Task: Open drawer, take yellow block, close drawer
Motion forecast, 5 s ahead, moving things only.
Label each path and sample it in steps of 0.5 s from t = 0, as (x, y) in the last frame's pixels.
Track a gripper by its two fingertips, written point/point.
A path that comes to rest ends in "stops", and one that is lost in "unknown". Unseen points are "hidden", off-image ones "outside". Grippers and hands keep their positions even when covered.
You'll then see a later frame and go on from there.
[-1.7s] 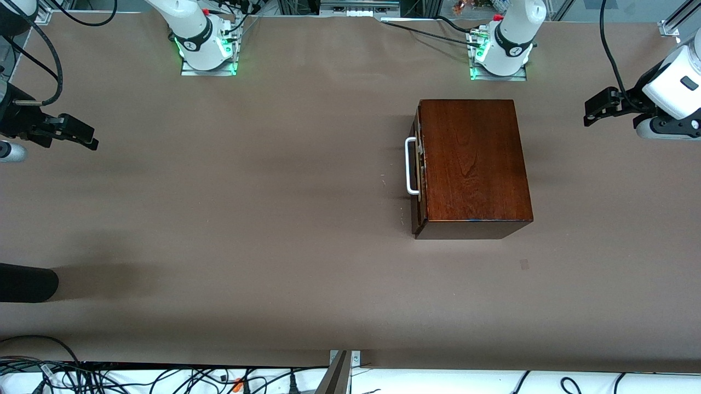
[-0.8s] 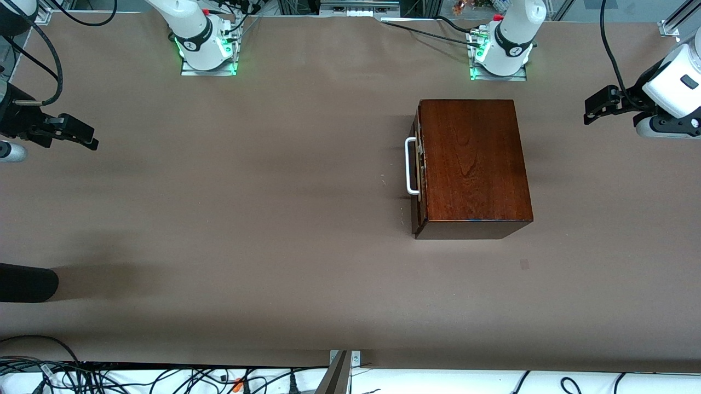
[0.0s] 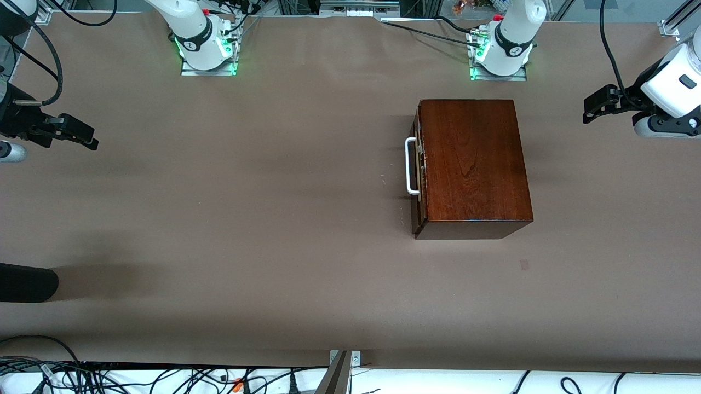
robot's left gripper: (586, 119)/(632, 121) (554, 104)/(599, 109) (476, 116)/(517, 122) (415, 136)/(452, 139) (392, 153)/(427, 154) (382, 156)/(414, 156) (385, 162)/(415, 162) (387, 164)/(417, 164) (384, 166)/(414, 165) (381, 166)/(410, 166) (371, 166)/(400, 166)

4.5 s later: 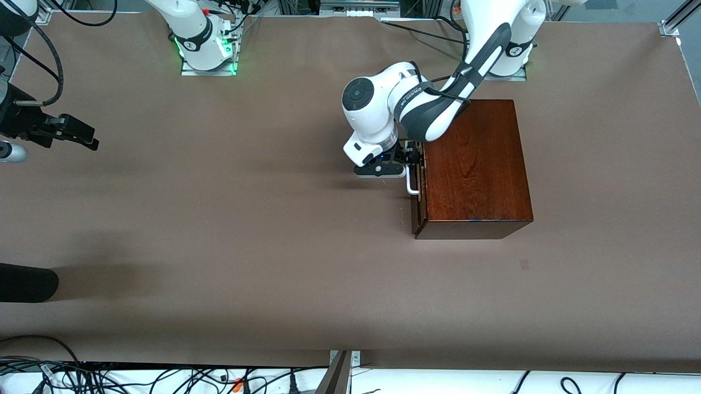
wooden drawer with white handle: (456, 167) (448, 167) (440, 167) (432, 167) (430, 167) stops
robot's left gripper: (380, 166)/(410, 166) (370, 166)/(400, 166) (366, 168)/(395, 167) (354, 168)/(384, 166) (352, 168)/(382, 167) (352, 169)/(382, 167) (346, 168)/(378, 167) (372, 144)/(409, 138) (457, 139)/(501, 133) (541, 140)/(588, 143) (582, 138)/(629, 143)
robot's right gripper: (52, 144)/(94, 146) (52, 144)/(94, 146) (52, 144)/(94, 146) (52, 144)/(94, 146) (52, 144)/(94, 146) (52, 144)/(94, 146) (52, 144)/(94, 146) (55, 144)/(97, 146) (112, 131)/(154, 135) (213, 98)/(249, 115) (321, 87)/(343, 113)

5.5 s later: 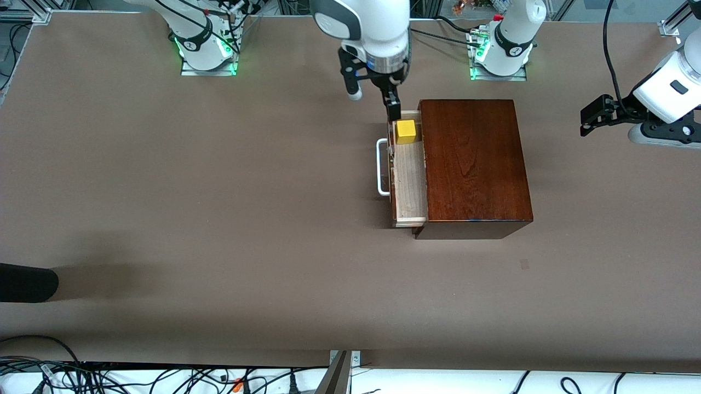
yellow block: (405, 131) (405, 131) (405, 131) (405, 131) (405, 131) (406, 134) (408, 127) (372, 126) (285, 136) (183, 139) (121, 141)
robot's left gripper: (584, 132)/(630, 136) (588, 128)/(635, 132) (592, 127)/(638, 130) (591, 127)/(637, 130) (591, 127)/(637, 130) (591, 127)/(637, 130) (591, 127)/(637, 130) (591, 127)/(637, 130) (590, 126)/(636, 130) (584, 125)/(629, 130) (502, 121)/(541, 135)
robot's right gripper: (384, 90)/(392, 119) (401, 104)/(404, 132) (405, 115)/(407, 141) (404, 120)/(405, 147) (404, 122)/(406, 148) (404, 128)/(406, 147) (405, 127)/(406, 142) (381, 109)/(387, 127) (280, 134)/(295, 151) (167, 133)/(186, 143) (109, 140)/(129, 143)

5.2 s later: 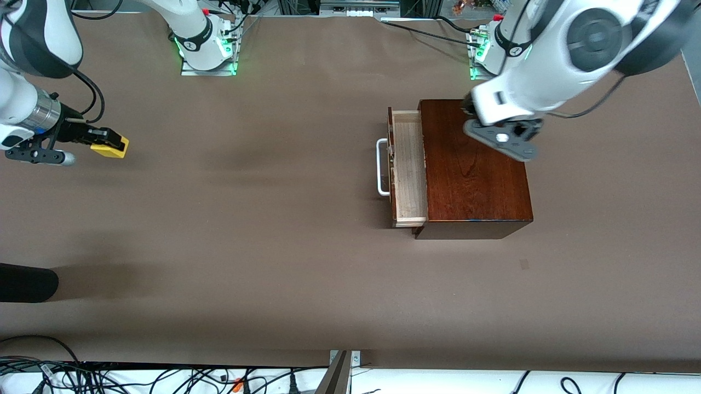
wooden drawer with white handle: (426, 167) (426, 167) (426, 167) (426, 167) (426, 167) (435, 167) (450, 167) (454, 167) stops
yellow block: (111, 146) (115, 158) (129, 168) (137, 171) stops
robot's left gripper: (471, 117)/(507, 135) (410, 121)/(438, 146) (370, 132)/(382, 163) (365, 149)/(364, 179) (372, 158)/(368, 187) (382, 157)/(379, 186) (398, 160)/(397, 190) (405, 163)/(405, 193) (394, 153)/(402, 184) (437, 140)/(462, 170) (517, 137)/(556, 161)
robot's right gripper: (103, 145)/(122, 147) (106, 159)/(124, 160) (121, 168)/(138, 169) (129, 171)/(145, 172) (131, 172)/(149, 172) (122, 178)/(149, 178) (96, 171)/(127, 171) (78, 159)/(113, 160) (64, 150)/(103, 150) (81, 146)/(122, 147) (67, 141)/(109, 142)

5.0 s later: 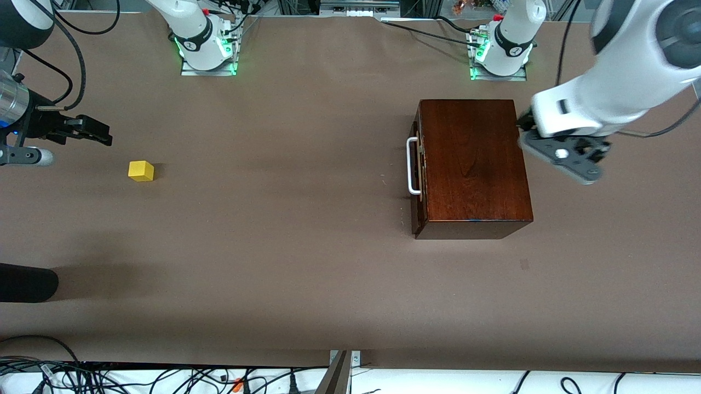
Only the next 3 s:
robot's left gripper: (522, 137)/(562, 161) (579, 142)/(627, 151) (597, 142)/(644, 144) (596, 140)/(643, 141) stops

